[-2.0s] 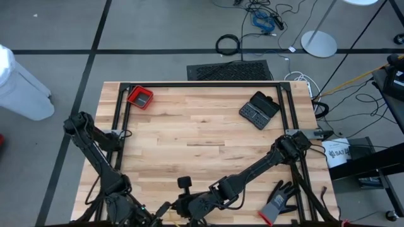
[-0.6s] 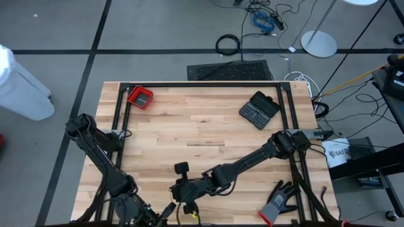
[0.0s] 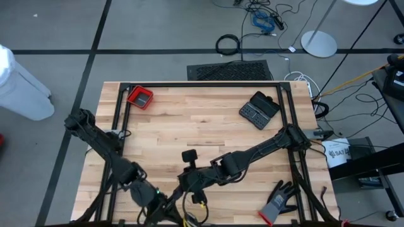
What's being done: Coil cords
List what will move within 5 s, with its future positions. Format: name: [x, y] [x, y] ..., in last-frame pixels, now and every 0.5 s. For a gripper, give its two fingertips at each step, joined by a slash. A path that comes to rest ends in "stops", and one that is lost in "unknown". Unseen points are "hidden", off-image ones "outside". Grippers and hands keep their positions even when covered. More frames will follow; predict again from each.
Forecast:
black spool of yellow wire: [190, 222] [189, 211] [191, 205] [189, 207] [186, 210] [185, 205] [184, 199] [186, 188] [180, 178] [170, 177] [165, 187]
robot's left gripper: [181, 225]/[181, 225] [182, 208]/[182, 208] [182, 207]/[182, 207] [182, 207]/[182, 207] [179, 211]/[179, 211] [179, 206]/[179, 206] [177, 202]/[177, 202] [181, 191]/[181, 191] [175, 180]/[175, 180] [163, 181]/[163, 181] [160, 190]/[160, 190]
robot's right gripper: [178, 177]/[178, 177] [182, 169]/[182, 169] [186, 170]/[186, 170] [183, 176]/[183, 176] [185, 184]/[185, 184] [191, 186]/[191, 186] [192, 185]/[192, 185] [204, 201]/[204, 201] [208, 206]/[208, 206] [214, 201]/[214, 201] [199, 196]/[199, 196]

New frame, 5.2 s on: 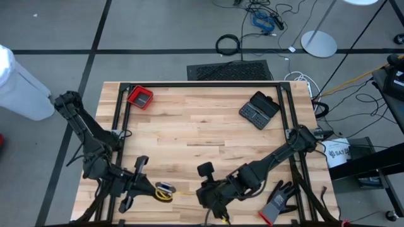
black spool of yellow wire: [164, 192] [166, 196] [168, 196] [170, 195] [169, 198] [169, 198] [169, 197] [167, 200] [164, 207] [165, 212] [166, 217]
robot's left gripper: [158, 195]/[158, 195] [159, 201]/[159, 201] [162, 198]/[162, 198] [162, 200]/[162, 200] [162, 200]/[162, 200] [162, 200]/[162, 200] [162, 200]/[162, 200] [162, 201]/[162, 201] [155, 210]/[155, 210] [154, 210]/[154, 210] [159, 219]/[159, 219]
robot's right gripper: [198, 192]/[198, 192] [191, 190]/[191, 189] [197, 198]/[196, 195] [201, 211]/[199, 204] [188, 211]/[186, 204] [185, 210]/[182, 202] [183, 209]/[180, 202] [182, 203]/[182, 202] [184, 199]/[184, 199] [183, 198]/[183, 198] [179, 200]/[179, 200]

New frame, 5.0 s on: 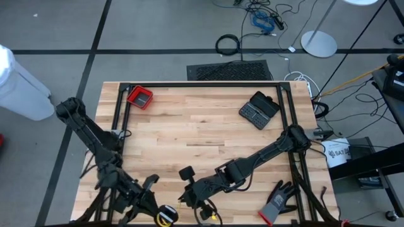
black spool of yellow wire: [166, 217] [173, 219] [177, 219] [178, 218] [176, 220] [177, 220] [178, 213] [175, 208] [170, 206] [170, 201] [172, 194]
robot's left gripper: [159, 219]/[159, 219] [166, 221]/[166, 222] [167, 222]/[167, 222] [171, 218]/[170, 218] [168, 220]/[168, 220] [168, 220]/[168, 220] [173, 212]/[173, 212] [168, 205]/[168, 205] [163, 209]/[163, 209] [160, 206]/[160, 206] [166, 196]/[166, 196]
robot's right gripper: [179, 200]/[179, 200] [179, 199]/[179, 199] [176, 186]/[176, 186] [176, 186]/[176, 185] [177, 192]/[177, 192] [175, 196]/[175, 196] [175, 195]/[175, 195] [177, 198]/[177, 198] [179, 201]/[177, 198] [191, 199]/[189, 193] [189, 198]/[188, 192]

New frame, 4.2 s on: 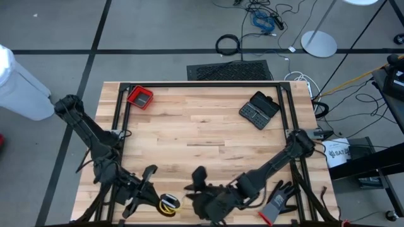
black spool of yellow wire: [169, 205] [171, 198] [173, 191] [175, 185] [176, 184] [177, 186] [180, 184] [183, 175] [187, 166] [192, 158] [196, 151]
robot's left gripper: [162, 207]/[162, 208] [159, 206]/[159, 207] [168, 190]/[168, 190] [170, 187]/[170, 187] [171, 187]/[171, 187] [173, 190]/[173, 190] [173, 190]/[173, 190] [174, 184]/[173, 189] [173, 167]/[174, 180] [183, 159]/[184, 174] [204, 157]/[201, 171]
robot's right gripper: [186, 195]/[184, 189] [191, 202]/[190, 197] [186, 193]/[186, 187] [190, 183]/[189, 178] [188, 185]/[188, 179] [182, 188]/[181, 182] [184, 187]/[184, 186] [185, 180]/[185, 180] [192, 170]/[192, 170] [202, 152]/[202, 152] [204, 148]/[204, 148]

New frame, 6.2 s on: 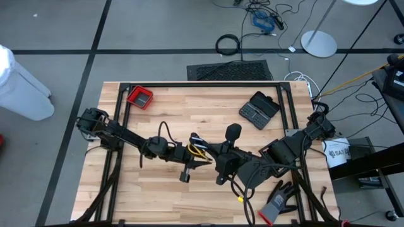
black spool of yellow wire: [198, 148] [200, 150] [206, 150] [213, 149] [216, 149] [215, 146] [209, 136] [204, 133] [198, 132] stops
robot's left gripper: [212, 161]/[212, 164] [215, 154]/[215, 154] [216, 146]/[216, 147] [213, 138]/[213, 138] [201, 135]/[201, 135] [195, 141]/[195, 141] [194, 144]/[194, 144] [196, 144]/[196, 145] [203, 145]/[203, 145] [206, 144]/[206, 144] [206, 141]/[206, 143]
robot's right gripper: [204, 144]/[204, 144] [205, 146]/[205, 146] [211, 150]/[211, 150] [220, 148]/[220, 148] [222, 148]/[222, 148] [220, 144]/[220, 144] [216, 134]/[216, 134] [205, 127]/[205, 127] [201, 128]/[201, 128] [200, 131]/[200, 131] [200, 132]/[200, 132]

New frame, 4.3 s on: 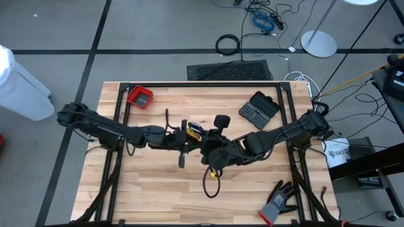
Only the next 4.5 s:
black spool of yellow wire: [194, 132] [195, 132] [196, 132] [198, 135] [199, 139] [201, 142] [202, 144] [205, 147] [209, 147] [209, 148]
robot's right gripper: [199, 130]/[199, 130] [200, 132]/[200, 132] [201, 133]/[201, 133] [202, 135]/[202, 135] [204, 136]/[204, 136] [204, 137]/[204, 137] [205, 144]/[205, 144] [210, 147]/[210, 147] [215, 146]/[215, 146] [216, 147]/[216, 147]

